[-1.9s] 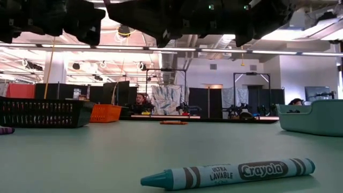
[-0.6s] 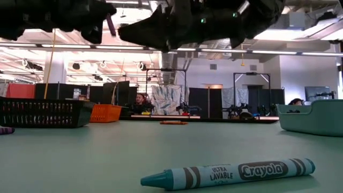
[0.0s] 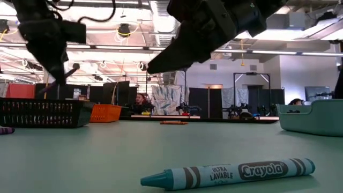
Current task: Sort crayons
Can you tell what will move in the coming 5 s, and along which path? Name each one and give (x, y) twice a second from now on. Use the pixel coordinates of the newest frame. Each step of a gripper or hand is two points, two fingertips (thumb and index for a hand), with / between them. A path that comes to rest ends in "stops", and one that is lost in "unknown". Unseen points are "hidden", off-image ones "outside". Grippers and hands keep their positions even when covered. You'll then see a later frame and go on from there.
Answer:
orange crayon: hidden hidden hidden hidden hidden hidden hidden hidden (60, 49) (103, 83) hidden
robot's left gripper: (65, 84)/(65, 83) (53, 92)/(51, 92) (32, 63)/(28, 59) outside outside outside outside outside (113, 31)/(113, 31) (109, 81)/(109, 81) (100, 103)/(102, 103)
robot's right gripper: (150, 67)/(148, 70) (153, 60)/(150, 64) (190, 4)/(181, 16) outside/(186, 2) outside/(183, 5) outside/(185, 5) outside outside/(190, 2) outside/(190, 4) (196, 17)/(189, 27) (185, 28)/(180, 36)

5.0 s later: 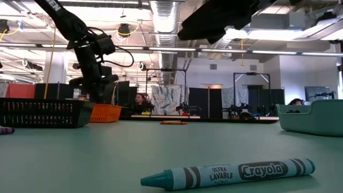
teal crayon: (229, 174) (229, 174) (229, 174) (229, 174) (236, 155) (251, 106) (267, 57) (296, 81) (319, 99) hidden hidden
robot's left gripper: (100, 103)/(102, 103) (102, 92)/(106, 92) (114, 61)/(115, 57) (99, 39)/(97, 33) (100, 43)/(98, 38) (98, 43)/(96, 37) (96, 65)/(92, 62) (102, 56)/(98, 52) (102, 56)/(98, 52) (101, 57)/(97, 53) (116, 74)/(114, 72)
robot's right gripper: (185, 28)/(180, 36) (184, 28)/(180, 36) outside/(207, 9) (297, 144)/(258, 144) outside (285, 161)/(284, 160) (281, 52)/(281, 52) (332, 76)/(332, 76) (325, 91)/(327, 87) (308, 77)/(311, 72) (269, 19)/(257, 28)

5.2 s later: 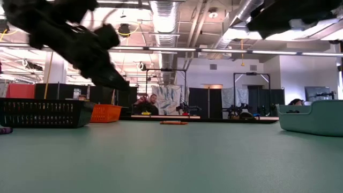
orange crayon: (174, 123) (174, 123) (173, 123) (173, 123) (156, 110) (122, 92) (100, 98) hidden hidden hidden hidden
robot's left gripper: (129, 89)/(128, 87) (163, 103)/(163, 104) (172, 118)/(172, 118) (163, 130)/(162, 130) (166, 104)/(166, 104) (123, 94)/(124, 94) (99, 98)/(100, 99) (101, 93)/(106, 92) (85, 69)/(89, 65) (7, 97)/(12, 96) outside
robot's right gripper: (263, 18)/(249, 27) (249, 48)/(238, 52) (274, 66)/(260, 68) (257, 76)/(246, 76) (245, 78)/(236, 77) (242, 79)/(234, 79) (238, 72)/(231, 71) (237, 73)/(230, 73) (240, 72)/(232, 73) (240, 71)/(232, 73) (241, 75)/(233, 76)

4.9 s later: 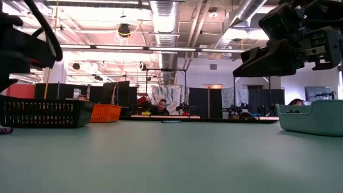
purple crayon: (4, 131) (6, 131) (46, 70) (60, 82) hidden hidden hidden hidden hidden hidden hidden
teal crayon: (171, 122) (171, 122) (171, 122) (171, 122) (171, 122) (171, 122) (171, 122) (171, 122) (172, 122) (176, 122) (184, 103)
hand on the right: outside outside outside outside outside outside outside (315, 64)/(255, 49) (284, 114)/(256, 108) outside outside
robot's left gripper: outside outside (53, 75)/(53, 75) (62, 90)/(62, 90) (59, 92)/(55, 93) (78, 74)/(74, 75) (94, 62)/(92, 63) (103, 56)/(102, 55) (109, 49)/(107, 48) (109, 54)/(107, 53) (111, 56)/(110, 54)
robot's right gripper: (241, 74)/(233, 75) (241, 74)/(233, 75) (241, 73)/(233, 75) (241, 74)/(233, 75) (234, 72)/(228, 73) (197, 74)/(194, 73) (181, 104)/(178, 104) (176, 111)/(174, 110) (178, 123)/(175, 122) (179, 123)/(178, 123) (188, 107)/(188, 107)

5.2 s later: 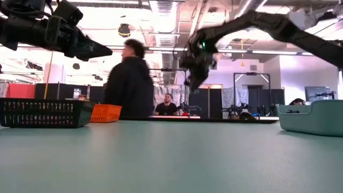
teal crayon: (189, 90) (198, 63) (255, 88) (292, 94) (305, 97) hidden hidden hidden hidden hidden hidden
robot's left gripper: (112, 52)/(110, 51) (109, 64)/(106, 62) (110, 57)/(107, 57) (112, 54)/(110, 53) (113, 55)/(112, 54) (115, 54)/(114, 53) (115, 51)/(115, 49) (109, 49)/(109, 46) (102, 53)/(103, 50) (97, 43)/(97, 39) (94, 52)/(95, 49)
robot's right gripper: (192, 92)/(192, 92) (208, 62)/(208, 62) (259, 85)/(259, 85) (293, 87)/(293, 87) (320, 93)/(320, 93) (318, 99)/(323, 99) (255, 25)/(248, 31) (251, 34)/(245, 38) (255, 46)/(253, 50) (267, 52)/(267, 55) (263, 48)/(263, 50)

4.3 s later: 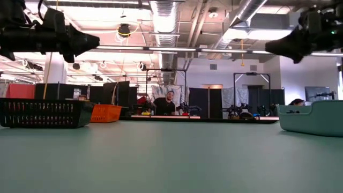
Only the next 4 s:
robot's left gripper: (99, 43)/(99, 40) (94, 50)/(95, 47) (92, 65)/(94, 63) (91, 71)/(93, 69) stops
robot's right gripper: (265, 45)/(264, 49) (267, 50)/(267, 52) (261, 55)/(261, 57) (261, 61)/(261, 63) stops

